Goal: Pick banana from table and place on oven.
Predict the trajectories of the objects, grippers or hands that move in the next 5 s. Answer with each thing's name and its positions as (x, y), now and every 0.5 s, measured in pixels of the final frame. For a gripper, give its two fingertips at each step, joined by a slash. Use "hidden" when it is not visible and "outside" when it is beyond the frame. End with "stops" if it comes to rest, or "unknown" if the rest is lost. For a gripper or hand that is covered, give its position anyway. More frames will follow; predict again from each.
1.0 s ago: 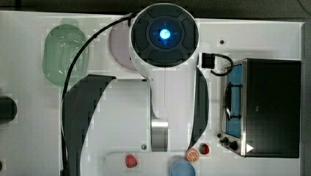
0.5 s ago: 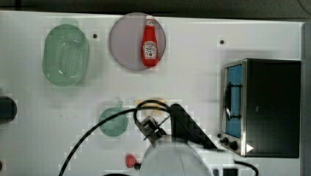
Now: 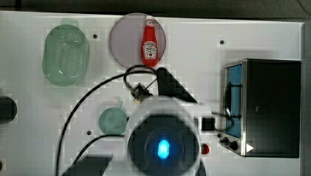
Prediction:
peeled yellow banana: (152, 106) (152, 106) (152, 106) (152, 106) (151, 106) (153, 101) (158, 91) (182, 90) (249, 109) (270, 123) (267, 119)
gripper: (169, 121)/(146, 95) (169, 110)/(153, 92) (166, 116)/(153, 101) (159, 115)/(146, 101) (153, 107)/(147, 101) (152, 109)/(147, 104) (156, 95)/(149, 87) (186, 95)/(177, 84) (268, 112)/(262, 103) (289, 129)/(280, 119) (295, 114)/(274, 95)

